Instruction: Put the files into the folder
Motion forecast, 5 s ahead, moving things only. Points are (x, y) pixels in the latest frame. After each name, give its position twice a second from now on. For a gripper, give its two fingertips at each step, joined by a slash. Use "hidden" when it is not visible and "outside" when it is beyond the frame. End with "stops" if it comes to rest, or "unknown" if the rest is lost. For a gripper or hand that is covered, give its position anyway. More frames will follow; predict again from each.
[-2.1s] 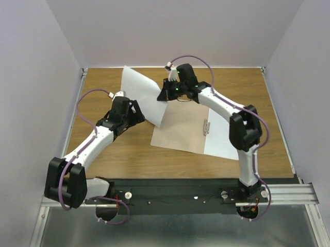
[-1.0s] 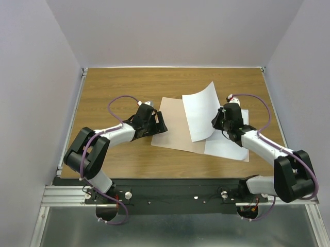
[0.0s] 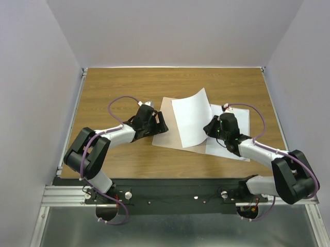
white paper sheet: (192, 118) (190, 120) (197, 119) (193, 122) (190, 121) (184, 119) (186, 120) (186, 120) (186, 120) (184, 120) (182, 120)
robot's right gripper: (204, 127)/(205, 128) (197, 131)/(198, 132) (205, 129)/(206, 129) (201, 134)/(202, 134) (192, 135)/(194, 136) (194, 125)/(205, 131) (209, 113)/(224, 120) (196, 105)/(208, 104) (192, 110)/(202, 109) (194, 112)/(200, 112) (199, 113)/(199, 113)

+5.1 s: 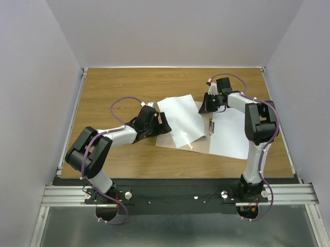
white paper sheet: (182, 120) (189, 119) (190, 118) (191, 119) (191, 119) (191, 119) (190, 120) (188, 121) (186, 122) (184, 126) (181, 127)
robot's right gripper: (200, 112)/(200, 112) (209, 114)/(209, 114) (209, 117)/(209, 117) (208, 115)/(208, 115) (206, 115)/(213, 116) (205, 115)/(212, 117) (209, 117)/(209, 118) (207, 118)/(207, 118) (204, 117)/(204, 117) (202, 124)/(202, 124) (200, 125)/(200, 125)

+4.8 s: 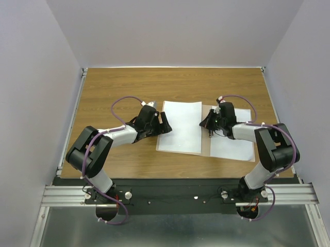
white paper sheet: (181, 127) (181, 128) (181, 128) (181, 128) (181, 128) (181, 126) (180, 113) (174, 111) (170, 111) (164, 115) (149, 121)
tan folder with metal clip: (206, 131) (206, 131) (207, 131) (207, 131) (207, 131) (206, 130) (205, 116) (198, 112) (194, 111) (187, 115) (172, 121)
white paper sheet: (232, 133) (232, 133) (233, 133) (233, 133) (233, 133) (231, 133) (232, 120) (227, 113) (224, 112) (213, 115) (192, 121)
robot's left gripper: (159, 132)/(171, 129) (159, 132)/(171, 129) (159, 133)/(172, 130) (153, 134)/(166, 131) (148, 137)/(162, 133) (147, 137)/(161, 134) (142, 131)/(156, 127) (145, 126)/(156, 125) (150, 124)/(155, 125) (150, 126)/(150, 126) (138, 128)/(138, 128)
robot's right gripper: (200, 124)/(200, 124) (199, 125)/(199, 125) (199, 124)/(201, 125) (204, 118)/(212, 120) (207, 126)/(212, 127) (210, 126)/(210, 126) (211, 109)/(211, 109) (207, 106)/(207, 106) (201, 107)/(201, 107) (195, 113)/(197, 113) (191, 105)/(203, 108)

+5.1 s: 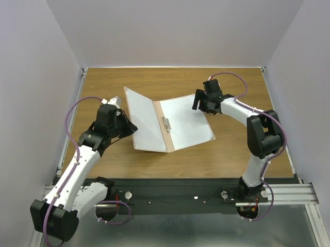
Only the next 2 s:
white paper sheet: (145, 122) (147, 117) (156, 108) hidden hidden
tan folder with metal clip: (168, 123) (169, 119) (175, 114) (177, 116) (177, 116)
white paper sheet: (187, 122) (184, 120) (181, 118) (181, 117) hidden
robot's left gripper: (136, 127)/(136, 127) (134, 121)/(134, 121) (159, 108)/(162, 108) (180, 97)/(195, 97) (142, 100)/(160, 97)
robot's right gripper: (193, 108)/(206, 110) (195, 112)/(203, 114) (193, 113)/(198, 114) (202, 102)/(214, 107) (225, 96)/(239, 105)

